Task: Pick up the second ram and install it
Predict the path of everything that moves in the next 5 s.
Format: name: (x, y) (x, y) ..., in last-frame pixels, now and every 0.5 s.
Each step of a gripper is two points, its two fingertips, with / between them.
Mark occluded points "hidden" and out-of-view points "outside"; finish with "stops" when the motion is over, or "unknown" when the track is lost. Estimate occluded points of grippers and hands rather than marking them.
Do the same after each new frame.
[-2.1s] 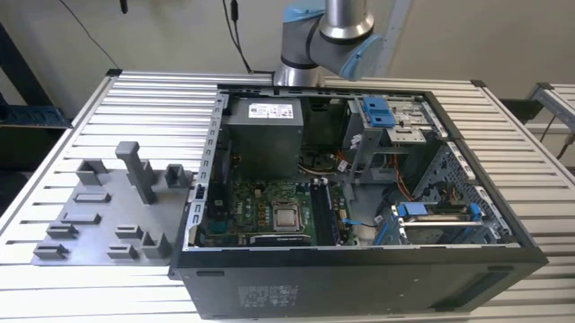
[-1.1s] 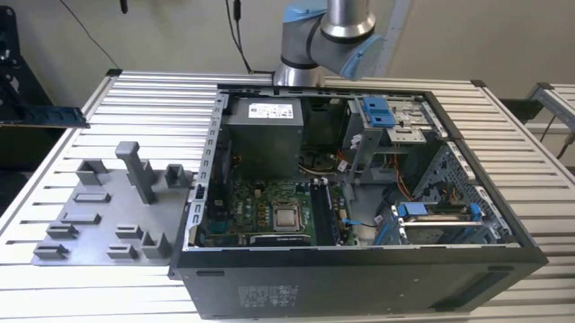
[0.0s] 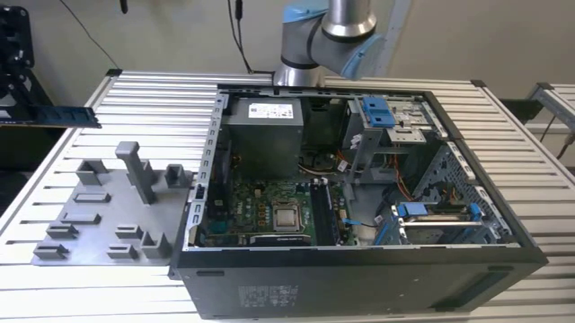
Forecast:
RAM stick: (31, 116) (37, 116) (45, 116) (54, 116) (64, 116) (76, 116) (88, 116) (100, 116) (109, 116) (118, 116) (130, 116)
gripper: (33, 117)/(30, 119) (39, 117)/(37, 119) (47, 117)/(45, 119) (55, 117)/(53, 119) (65, 117)/(63, 120) (77, 117)/(75, 120) (90, 117)/(89, 120) (101, 117)/(99, 120) (109, 117)/(108, 120) (117, 117)/(116, 120) (125, 117)/(123, 120)

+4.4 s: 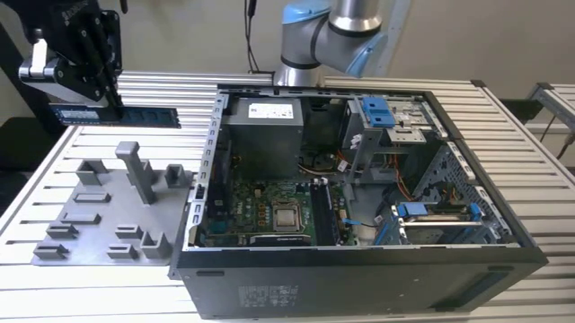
RAM stick: (116, 116) (128, 116) (139, 116) (151, 116) (162, 116) (177, 116) (192, 117) (206, 117) (220, 117) (234, 117) (248, 117)
gripper: (115, 117)/(114, 120) (123, 117)/(122, 120) (133, 117)/(132, 120) (146, 118)/(145, 120) (160, 118)/(159, 120) (174, 118)/(174, 120) (189, 118)/(188, 120) (202, 118)/(202, 120) (215, 118)/(215, 120) (230, 118)/(229, 120) (243, 118)/(243, 120)

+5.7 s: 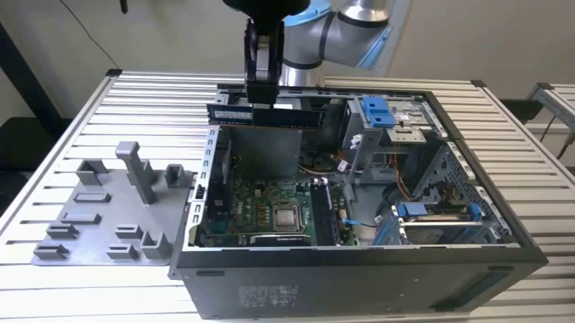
RAM stick: (265, 117) (277, 117) (290, 118) (301, 118) (312, 118) (322, 118) (331, 118) (335, 118) (347, 118) (359, 119) (363, 119)
gripper: (261, 118)/(261, 120) (273, 118)/(273, 121) (285, 118)/(285, 121) (295, 118)/(295, 121) (306, 118)/(306, 121) (316, 118)/(316, 121) (327, 118)/(327, 121) (331, 119)/(331, 121) (337, 119)/(338, 121) (354, 119)/(354, 121) (361, 119)/(362, 121)

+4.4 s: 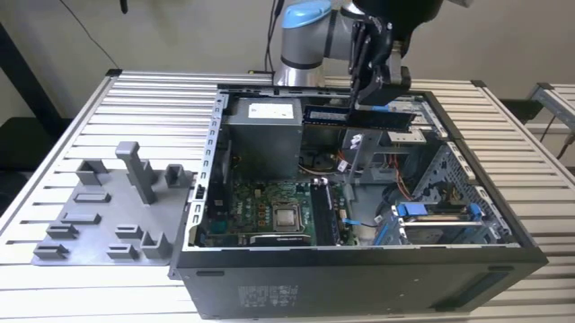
RAM stick: (358, 118) (362, 119) (365, 119) (366, 118) (365, 115) (362, 108) (359, 102) (357, 98) (355, 97) stops
gripper: (351, 119)/(351, 121) (361, 119)/(362, 121) (361, 119)/(362, 121) (361, 119)/(362, 121) (360, 115)/(361, 118) (358, 109)/(358, 111) (355, 102)/(355, 104) (353, 98)/(353, 100) (352, 95)/(352, 97) stops

